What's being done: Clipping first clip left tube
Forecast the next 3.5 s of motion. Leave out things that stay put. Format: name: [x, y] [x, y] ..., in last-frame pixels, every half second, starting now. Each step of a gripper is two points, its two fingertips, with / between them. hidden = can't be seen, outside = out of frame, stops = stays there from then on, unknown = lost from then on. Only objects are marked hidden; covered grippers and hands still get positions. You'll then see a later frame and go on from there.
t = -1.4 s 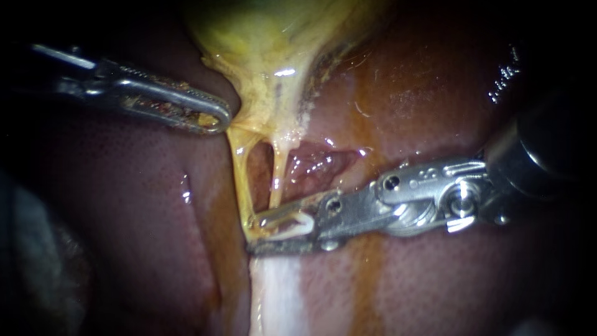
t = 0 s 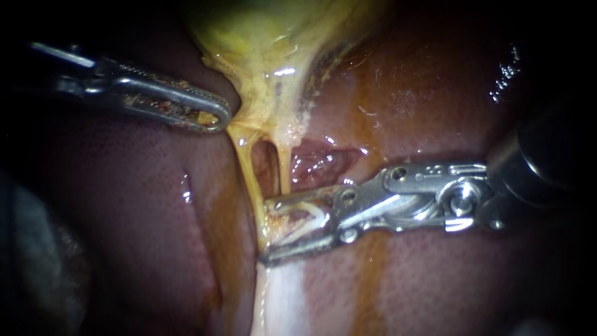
white surgical clip: [300, 222] [302, 216] [298, 213] [274, 221] [255, 229] [248, 242] [247, 245] [243, 240]
yellow duct: [253, 190] [254, 188] [256, 187] [255, 188] [250, 188] [243, 192] stops
right gripper: [266, 207]/[260, 260] [271, 200]/[264, 252] [270, 196]/[262, 246] [243, 206]/[237, 255] [221, 212]/[217, 264] [209, 224]/[206, 278] [207, 236]/[205, 277] [203, 241]/[203, 258]

